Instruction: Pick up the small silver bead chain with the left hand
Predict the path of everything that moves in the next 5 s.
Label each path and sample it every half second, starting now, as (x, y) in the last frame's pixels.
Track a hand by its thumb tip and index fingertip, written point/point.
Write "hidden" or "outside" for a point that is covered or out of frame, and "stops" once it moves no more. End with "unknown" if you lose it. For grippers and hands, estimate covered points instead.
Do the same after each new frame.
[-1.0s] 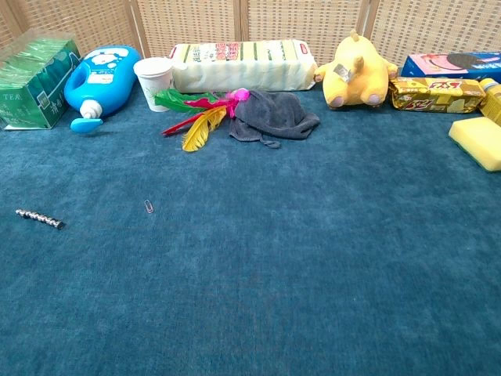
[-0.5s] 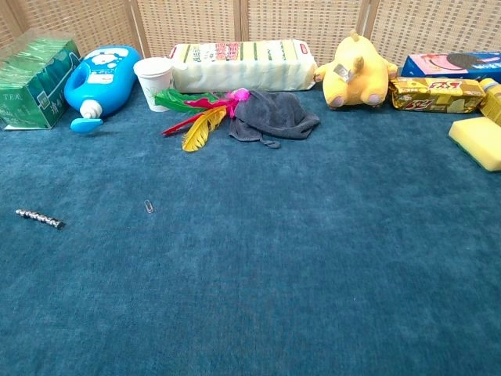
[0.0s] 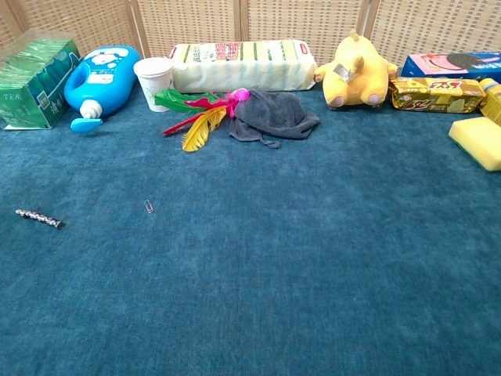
small silver bead chain: (39, 219) (39, 219) (39, 219) (39, 219) (39, 219) (39, 219) (39, 219) (39, 219) (39, 219) (41, 218) (37, 204)
left robot hand: outside (0, 200)/(16, 177) (2, 218)/(22, 197) (15, 216)/(31, 200) (13, 221)/(31, 204) (14, 219)/(31, 203) (15, 220)/(32, 205) (18, 219)/(31, 207) (20, 217)/(31, 207) (22, 217)/(33, 207) (15, 198)/(25, 188)

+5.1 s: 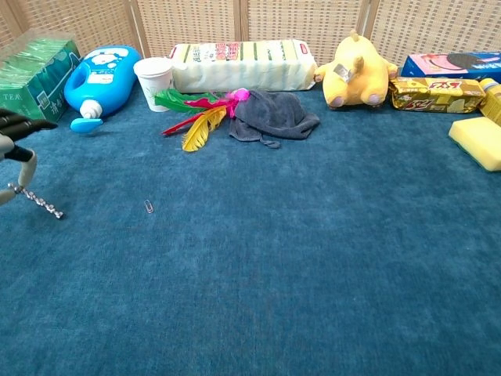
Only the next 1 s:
small silver bead chain: (36, 201) (36, 158) (68, 132)
left robot hand: (13, 193)/(23, 183) (16, 146)/(26, 138) (52, 119)/(62, 111)

